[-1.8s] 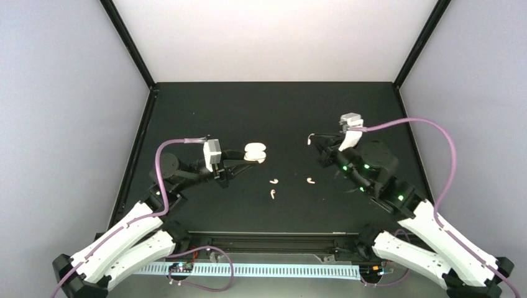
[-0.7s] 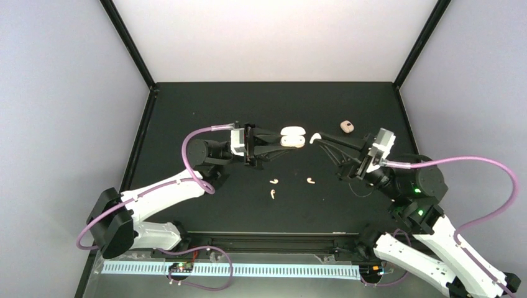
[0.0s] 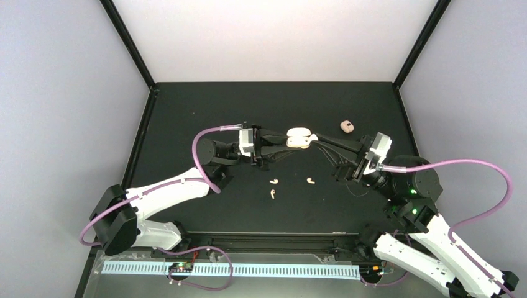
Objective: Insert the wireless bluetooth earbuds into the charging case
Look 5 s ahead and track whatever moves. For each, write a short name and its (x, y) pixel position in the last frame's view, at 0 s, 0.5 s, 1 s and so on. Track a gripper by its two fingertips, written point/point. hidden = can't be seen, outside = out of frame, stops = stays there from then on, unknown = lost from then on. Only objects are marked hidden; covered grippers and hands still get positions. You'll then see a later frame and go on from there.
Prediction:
white open charging case: (299, 138) (297, 138) (296, 138) (289, 131) (261, 143) (238, 154) stops
white earbud: (312, 138) (289, 134) (290, 187) (275, 184) (275, 184) hidden hidden hidden hidden hidden hidden
left gripper: (298, 138)/(301, 149) (297, 139)/(301, 149) (296, 139)/(301, 149) (288, 133)/(293, 140) (260, 145)/(265, 152) (238, 158)/(243, 163) stops
right gripper: (315, 135)/(313, 142) (313, 135)/(311, 139) (316, 133)/(313, 138) (331, 131)/(318, 143) (297, 160)/(291, 165) (279, 182)/(271, 187) (286, 196)/(270, 196) (283, 195)/(269, 196) (279, 196)/(264, 197) (277, 196)/(263, 197) (276, 199)/(263, 201)

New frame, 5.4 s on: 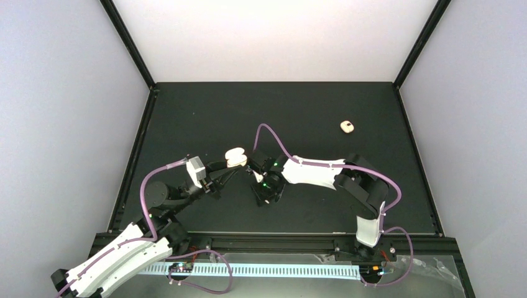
white open charging case: (236, 157) (238, 158) (237, 158) (236, 158) (235, 158) (234, 159) (233, 159) (233, 158) (232, 158) (239, 145) (268, 126)
white earbud: (266, 201) (265, 202) (265, 201) (265, 201) (264, 201) (264, 202) (263, 203) (267, 196) (272, 185) (291, 137) (327, 121)
left gripper: (236, 160)/(241, 165) (238, 161)/(244, 166) (237, 161)/(243, 166) (236, 161)/(242, 166) (235, 161)/(241, 166) (234, 161)/(239, 167) (233, 161)/(239, 167) (233, 161)/(239, 167) (232, 160)/(238, 166) (240, 148)/(246, 154) (268, 129)/(273, 135)
right gripper: (271, 203)/(260, 206) (269, 203)/(262, 205) (269, 202)/(262, 203) (269, 202)/(262, 202) (268, 202)/(262, 201) (268, 204)/(261, 202) (267, 206)/(261, 203) (270, 199)/(264, 196) (276, 188)/(269, 185) (293, 135)/(289, 138) (330, 119)/(324, 123)

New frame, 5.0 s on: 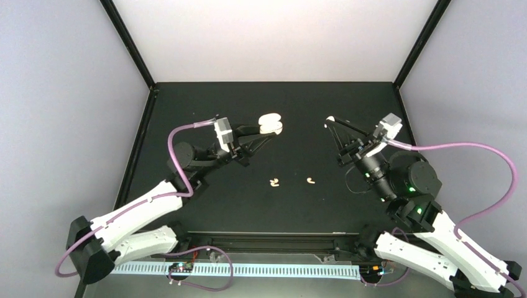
white open charging case: (270, 124) (287, 123) (293, 131) (295, 136) (296, 140) (296, 144) stops
white earbud: (329, 120) (329, 125) (316, 128) (310, 132) (309, 138) (308, 143) (308, 147) stops
left gripper: (270, 128)/(275, 133) (286, 126)/(291, 133) (291, 132)/(295, 141) (293, 137)/(297, 147) (294, 141)/(297, 151) (295, 144)/(298, 155) stops
right gripper: (333, 118)/(327, 123) (333, 123)/(327, 128) (319, 126)/(314, 132) (313, 130)/(308, 136) (312, 135)/(307, 142) (311, 140)/(307, 147) (310, 143)/(306, 150) (310, 143)/(306, 150) (310, 142)/(306, 151) (316, 138)/(308, 154) (329, 130)/(316, 148)

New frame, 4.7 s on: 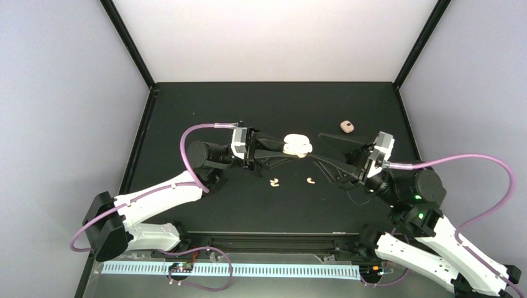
white open charging case: (296, 146) (295, 147) (295, 147) (294, 146) (294, 146) (294, 146) (295, 146) (284, 149) (258, 157) (246, 167) (246, 171)
white earbud: (308, 148) (306, 150) (306, 149) (304, 149) (303, 149) (302, 148) (302, 148) (291, 151) (265, 160) (253, 170) (253, 174)
left gripper: (295, 146)/(298, 156) (292, 147)/(296, 158) (292, 147)/(296, 157) (292, 147)/(295, 157) (292, 147)/(295, 156) (292, 147)/(296, 156) (293, 147)/(296, 156) (283, 150)/(286, 160) (258, 159)/(262, 168) (246, 169)/(251, 178) (246, 173)/(250, 181)
right gripper: (319, 136)/(309, 155) (334, 127)/(319, 144) (328, 128)/(313, 145) (322, 131)/(308, 147) (319, 132)/(305, 149) (315, 132)/(302, 149) (312, 132)/(299, 150) (308, 136)/(295, 152) (302, 146)/(289, 154) (296, 167)/(283, 168) (312, 179)/(296, 176)

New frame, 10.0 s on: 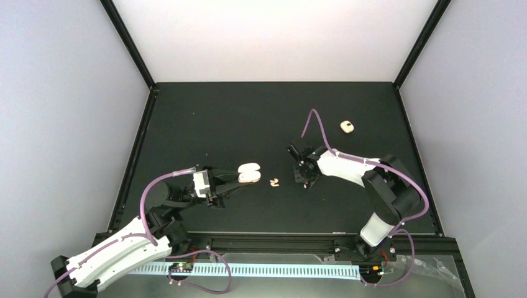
white earbud: (306, 185) (306, 185) (300, 177) (299, 176) stops
right gripper: (309, 189)/(301, 182) (308, 189)/(301, 182) (310, 190)/(300, 182) (309, 185)/(296, 176) (304, 181)/(289, 174) (304, 184)/(289, 179) (304, 183)/(291, 178) (303, 182)/(292, 177) (301, 182)/(291, 177) stops

